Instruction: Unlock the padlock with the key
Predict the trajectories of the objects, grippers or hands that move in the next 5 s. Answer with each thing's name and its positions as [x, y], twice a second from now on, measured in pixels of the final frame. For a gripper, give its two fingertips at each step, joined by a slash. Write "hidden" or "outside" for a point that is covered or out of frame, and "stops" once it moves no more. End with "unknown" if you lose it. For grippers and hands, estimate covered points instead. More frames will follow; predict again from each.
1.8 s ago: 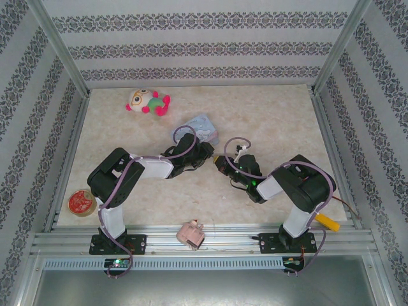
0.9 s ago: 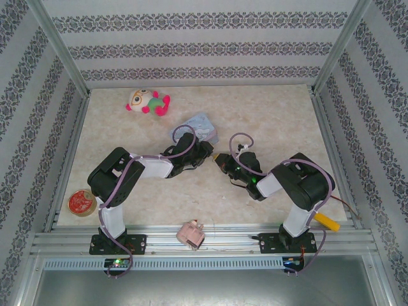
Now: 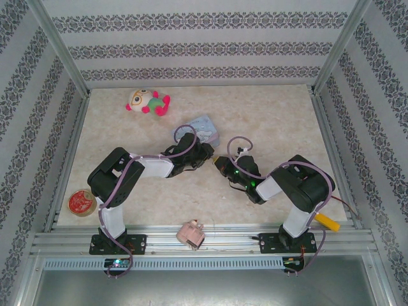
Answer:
light blue tin box: [197, 134] [198, 135] [200, 135] [200, 136] [202, 136] [204, 135] [203, 135] [202, 136] [200, 136] [203, 137] [205, 137]

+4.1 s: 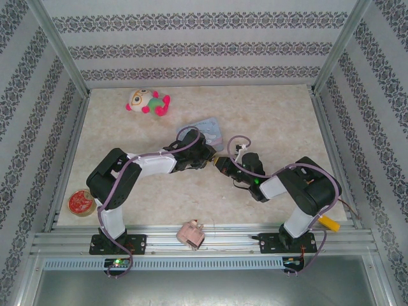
light blue tin box: [200, 136] [203, 137] [206, 137] [209, 137] [208, 137] [207, 136] [207, 136] [211, 135] [213, 134] [215, 134] [217, 134]
small key with ring: [212, 161] [214, 161] [216, 162] [219, 161] stops
robot's left gripper: [211, 159]/[214, 155] [214, 159]/[217, 155] [216, 163]/[224, 153] [209, 168]/[222, 153] [199, 163]/[213, 154] [204, 163]/[213, 157] [208, 161]/[214, 156] [212, 158]/[216, 154] [214, 156]/[217, 153] [217, 155]/[218, 154] [219, 156]/[219, 155]
robot's right gripper: [214, 160]/[215, 161] [218, 160]/[218, 160] [219, 161]/[220, 161] [222, 162]/[222, 162] [222, 162]/[222, 162] [220, 162]/[220, 163] [220, 162]/[220, 162] [219, 161]/[219, 161] [219, 160]/[219, 161] [220, 160]/[220, 160] [222, 161]/[223, 165]

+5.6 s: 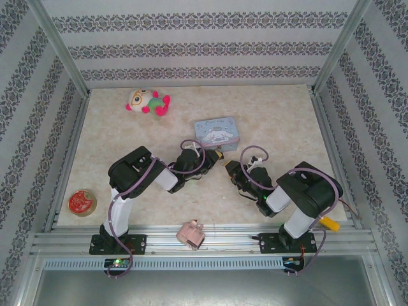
light blue tin box: [217, 135] [217, 135] [217, 134] [216, 134] [215, 133] [215, 133] [226, 144] [228, 146] [229, 146] stops
small padlock: [221, 156] [221, 156] [220, 155] [219, 154] [218, 152] [219, 153] [224, 164] [225, 166] stops
small key with ring: [222, 160] [222, 160] [222, 160] [221, 159] [220, 157] [221, 158] [225, 171] [226, 174] stops
robot's left gripper: [219, 156]/[219, 155] [219, 156]/[219, 155] [219, 156]/[219, 155] [218, 155]/[218, 154] [217, 153]/[217, 152] [217, 154]/[218, 153] [224, 166]/[225, 165] stops
robot's right gripper: [225, 163]/[227, 166] [222, 164]/[223, 166] [223, 162]/[223, 163] [221, 161]/[221, 161] [220, 159]/[220, 159] [221, 160]/[221, 160] [225, 169]/[227, 173] [248, 163]/[251, 165] [258, 184]/[261, 186] [240, 172]/[243, 173] [240, 164]/[241, 165]

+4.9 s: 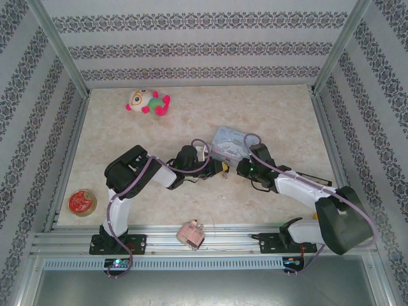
light blue tin box: [231, 147] [232, 145] [233, 143] [233, 142] [236, 141] [236, 140] [236, 140] [232, 139] [224, 138] [216, 137] [212, 137]
small padlock: [226, 168] [228, 166] [230, 164] [230, 163] [229, 161] [229, 161] [229, 161] [227, 160] [223, 159] [220, 158] hidden
robot's left gripper: [225, 169]/[225, 168] [224, 167]/[227, 164] [220, 161]/[227, 158] [221, 159]/[227, 158] [224, 158]/[230, 158] [227, 157]/[232, 157] [229, 159]/[233, 159] [230, 160]/[231, 160] [219, 159]/[220, 159] stops
robot's right gripper: [240, 167]/[242, 168] [237, 157]/[239, 158] [241, 160]/[243, 160] [242, 166]/[242, 166] [236, 161]/[237, 161] [236, 162]/[237, 162] [238, 161]/[238, 161] [240, 160]/[240, 160] [232, 153]/[233, 153] [231, 164]/[235, 164] [221, 168]/[227, 167]

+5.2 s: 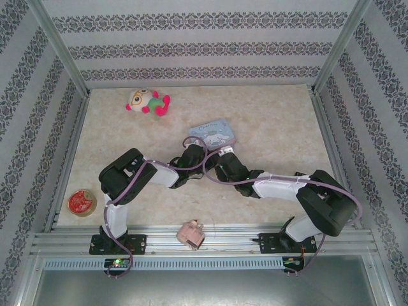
small padlock: hidden hidden hidden hidden [217, 155] [218, 155] [220, 154] [222, 151] [223, 148] stops
robot's left gripper: [218, 158]/[219, 157] [218, 158]/[219, 157] [218, 158]/[219, 157] [218, 157]/[218, 157] [218, 157]/[219, 157] [218, 158]/[220, 156] [215, 160]/[221, 155] [205, 160]/[218, 151] [190, 155]/[208, 147] [191, 143]/[212, 141] [190, 146]/[211, 145]
robot's right gripper: [219, 167]/[226, 165] [219, 169]/[227, 166] [220, 167]/[224, 165] [219, 166]/[220, 166] [220, 167]/[220, 167] [220, 167]/[220, 167] [223, 165]/[224, 165] [224, 163]/[224, 163] [223, 162]/[224, 162] [224, 160]/[224, 160] [224, 159]/[224, 159]

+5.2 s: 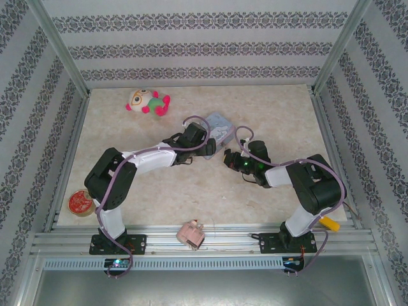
light blue tin box: [212, 135] [213, 141] stops
robot's left gripper: [189, 146]/[210, 146] [187, 155]/[208, 154] [187, 157]/[208, 155] [189, 155]/[210, 153] [190, 156]/[210, 154] stops
robot's right gripper: [224, 159]/[224, 159] [224, 165]/[224, 166] [222, 167]/[222, 167] [223, 166]/[223, 166] [222, 165]/[222, 165] [222, 164]/[222, 165] [223, 161]/[223, 161] stops

